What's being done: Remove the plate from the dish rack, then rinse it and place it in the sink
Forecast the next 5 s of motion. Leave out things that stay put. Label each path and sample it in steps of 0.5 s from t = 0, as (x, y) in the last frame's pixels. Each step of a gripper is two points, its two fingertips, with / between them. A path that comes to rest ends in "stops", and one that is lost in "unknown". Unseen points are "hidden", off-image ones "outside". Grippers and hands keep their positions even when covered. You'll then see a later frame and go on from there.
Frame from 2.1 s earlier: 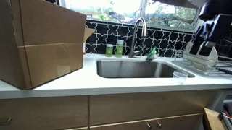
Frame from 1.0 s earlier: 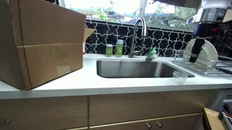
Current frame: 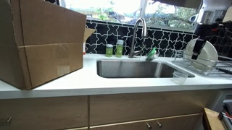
cream plate: (202, 55) (202, 55) (202, 55) (202, 55) (202, 55) (201, 55) (201, 55) (204, 53) (209, 49) (214, 45) (209, 41)
gripper: (197, 54)/(194, 59) (216, 39)/(209, 46) (217, 40)/(209, 47) (224, 39)/(211, 43) (220, 37)/(208, 41) (210, 40)/(199, 44) (203, 46)/(196, 48) (201, 47)/(200, 48) (203, 44)/(201, 45) (214, 37)/(212, 38) (209, 34)/(208, 34)

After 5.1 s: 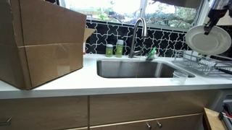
cream plate: (208, 40) (197, 41) (186, 41) (175, 42) (160, 43) (150, 45) (147, 48) (146, 49) (147, 48) (146, 48) (145, 48)
gripper: (207, 33)/(206, 34) (193, 33)/(193, 34) (184, 34)/(184, 36) (175, 37)/(175, 38) (160, 39)/(161, 41) (151, 41)/(151, 42) (147, 45)/(147, 46) (148, 45)/(148, 47) (148, 44)/(148, 45) (149, 43)/(149, 45) (146, 43)/(146, 45)

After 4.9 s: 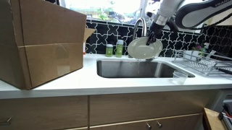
cream plate: (145, 48) (144, 48) (144, 49) (136, 57) (129, 65) (128, 72) (126, 73) (124, 73) (123, 75) hidden hidden
gripper: (147, 44)/(147, 45) (146, 44)/(146, 45) (146, 44)/(146, 45) (141, 52)/(141, 53) (131, 60)/(130, 60) (128, 67)/(128, 68) (126, 68)/(125, 68) (123, 69)/(123, 70) (121, 69)/(121, 69) (121, 66)/(117, 68) (120, 61)/(113, 64)

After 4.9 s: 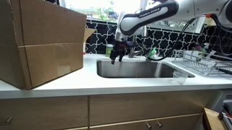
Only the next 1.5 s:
gripper: (120, 62)/(113, 64) (125, 56)/(116, 58) (134, 48)/(124, 51) (145, 40)/(134, 45)

